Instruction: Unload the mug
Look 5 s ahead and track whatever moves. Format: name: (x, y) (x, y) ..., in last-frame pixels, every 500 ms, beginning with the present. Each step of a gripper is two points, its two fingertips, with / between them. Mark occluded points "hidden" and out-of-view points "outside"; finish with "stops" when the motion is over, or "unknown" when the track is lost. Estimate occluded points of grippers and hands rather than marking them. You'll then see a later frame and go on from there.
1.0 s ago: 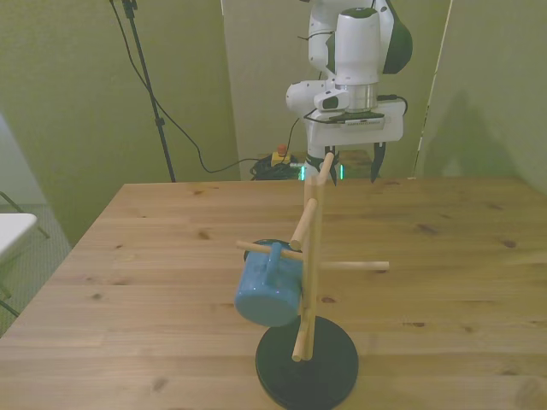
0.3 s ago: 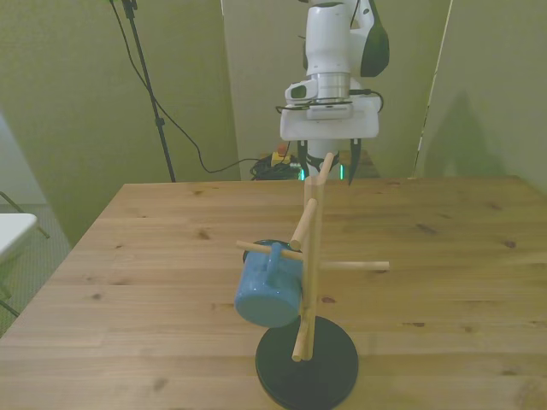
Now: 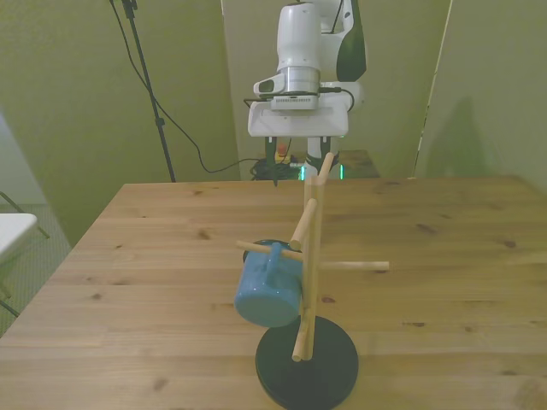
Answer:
blue mug: (269, 283) (269, 283) (269, 283) (269, 283) (275, 273) (258, 278) (263, 276) (276, 267) (283, 258) (250, 237) (297, 194)
wooden mug tree with black base: (310, 289) (310, 289) (310, 289) (310, 289) (310, 289) (310, 289) (311, 289) (321, 292) (336, 296) stops
gripper: (279, 183)/(318, 183) (260, 196)/(305, 197) (232, 229)/(283, 233) (212, 254)/(267, 261) (208, 284)/(268, 295) (197, 281)/(247, 291) (228, 281)/(258, 287) (272, 267)/(273, 267) (251, 256)/(251, 256) (222, 243)/(222, 243) (278, 199)/(278, 199)

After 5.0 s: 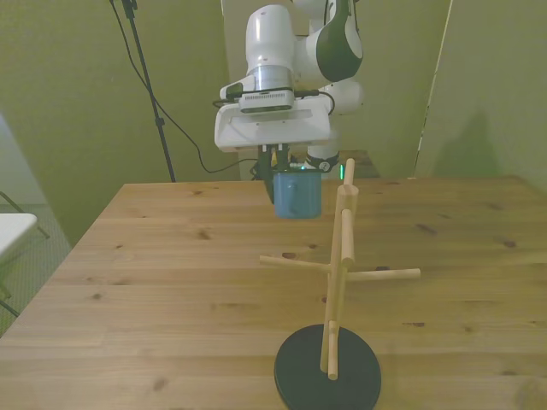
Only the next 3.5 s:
blue mug: (297, 194) (336, 196) (346, 218) (344, 233) stops
gripper: (278, 199)/(278, 199) (319, 202)/(319, 202) (327, 228)/(327, 228) (327, 239)/(327, 239) (325, 240)/(325, 240) (321, 239)/(328, 238) (325, 216)/(337, 215) (343, 187)/(378, 182)

